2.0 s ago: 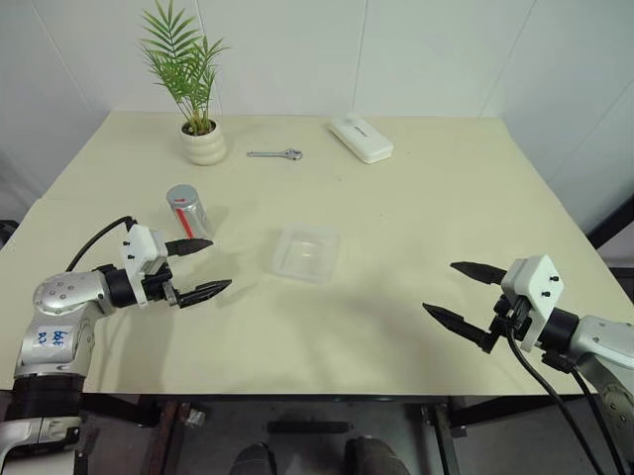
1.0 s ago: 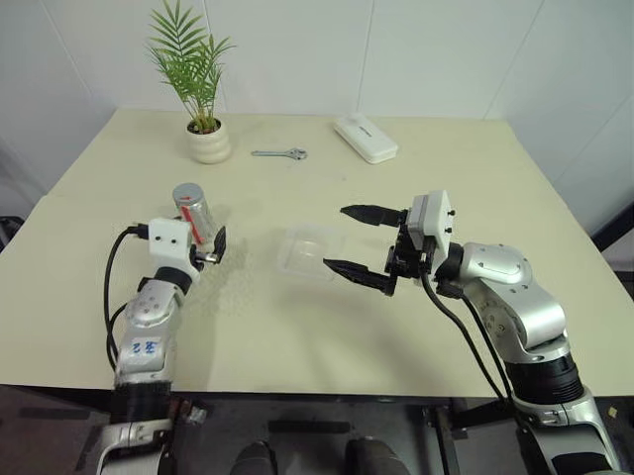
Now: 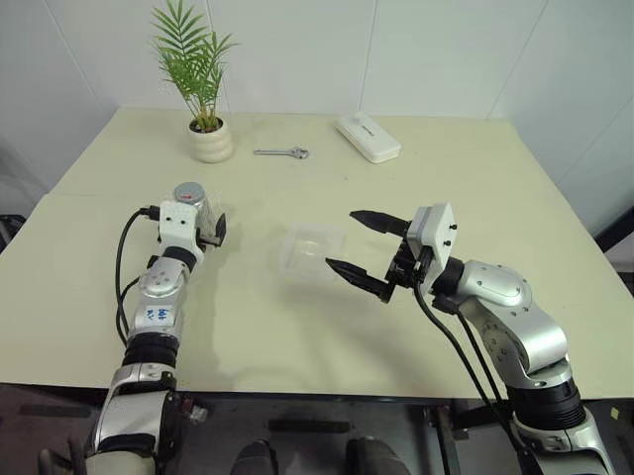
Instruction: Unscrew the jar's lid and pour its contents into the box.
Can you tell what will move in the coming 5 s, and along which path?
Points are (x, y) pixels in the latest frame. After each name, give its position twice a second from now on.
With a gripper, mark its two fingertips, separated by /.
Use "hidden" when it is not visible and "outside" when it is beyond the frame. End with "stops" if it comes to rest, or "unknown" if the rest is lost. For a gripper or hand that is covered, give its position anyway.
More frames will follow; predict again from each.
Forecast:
silver jar with red stripe: (196, 215) (224, 215) (256, 215) (284, 222) (293, 234) (296, 239) (303, 254) (307, 257) (304, 253) (302, 250) (301, 243)
gray lid with red arrow: (189, 194) (218, 192) (251, 189) (281, 194) (292, 206) (295, 211) (301, 224) (308, 229) (305, 225) (302, 222) (301, 215)
left gripper: (175, 211)/(224, 213) (210, 206)/(248, 214) (250, 204)/(275, 219) (285, 210)/(300, 229) (294, 223)/(307, 242) (298, 227)/(312, 246) (305, 240)/(316, 266) (309, 240)/(319, 272) (306, 237)/(316, 268) (303, 234)/(314, 264) (302, 228)/(315, 256)
right gripper: (349, 214)/(325, 259) (341, 201)/(314, 243) (331, 185)/(301, 224) (317, 174)/(283, 210) (305, 185)/(275, 217) (295, 192)/(276, 217) (296, 203)/(288, 236) (299, 206)/(299, 245) (294, 198)/(289, 239) (289, 190)/(278, 233) (295, 180)/(278, 223)

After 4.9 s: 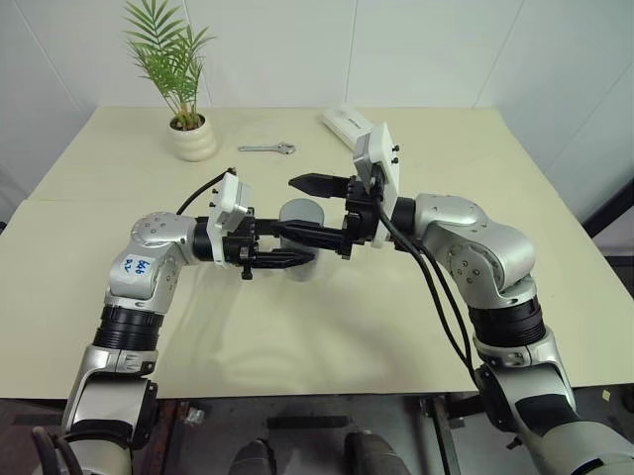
right gripper: (288, 182)/(270, 227) (323, 170)/(309, 211) (331, 189)/(326, 242) (291, 188)/(286, 238) (283, 190)/(277, 239) (294, 185)/(287, 231) (296, 185)/(287, 229) (291, 190)/(281, 233) (310, 187)/(299, 226) (329, 184)/(317, 220) (345, 183)/(333, 216)

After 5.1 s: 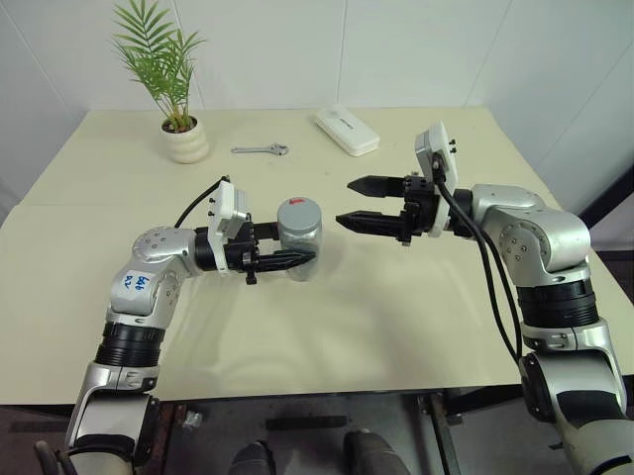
gray lid with red arrow: (299, 215) (300, 215) (301, 215) (301, 214) (300, 214) (300, 215) (300, 215) (300, 215) (300, 215) (300, 214) (327, 184)
right gripper: (347, 185)/(335, 218) (300, 184)/(294, 224) (277, 198)/(267, 239) (289, 186)/(278, 227) (302, 185)/(293, 225) (305, 183)/(297, 223) (293, 183)/(286, 223) (286, 183)/(279, 217) (289, 186)/(281, 221) (286, 192)/(277, 229) (314, 167)/(305, 191)

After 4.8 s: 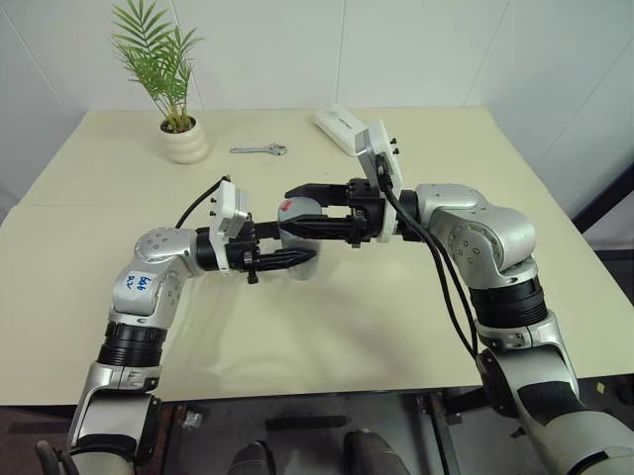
silver jar with red stripe: (301, 242) (299, 243) (284, 231) (274, 208) (262, 194) (267, 186) (278, 189) (286, 197) (217, 160) (158, 201) (147, 217)
gray lid with red arrow: (300, 213) (368, 141) (449, 256) (442, 268) hidden hidden hidden hidden hidden hidden hidden
left gripper: (303, 229)/(317, 253) (301, 232)/(314, 256) (286, 218)/(300, 240) (274, 198)/(289, 218) (264, 186)/(275, 206) (268, 185)/(280, 186) (280, 192)/(293, 182) (291, 202)/(303, 195) (209, 148)/(235, 164) (142, 196)/(172, 196) (135, 212)/(171, 218)
right gripper: (284, 195)/(277, 225) (359, 126)/(346, 140) (453, 244)/(429, 253) (415, 214)/(389, 240) (382, 221)/(360, 259) (375, 231)/(353, 269) (378, 227)/(353, 262) (376, 226)/(351, 257) (378, 227)/(353, 259) (378, 229)/(355, 265) (372, 230)/(351, 268)

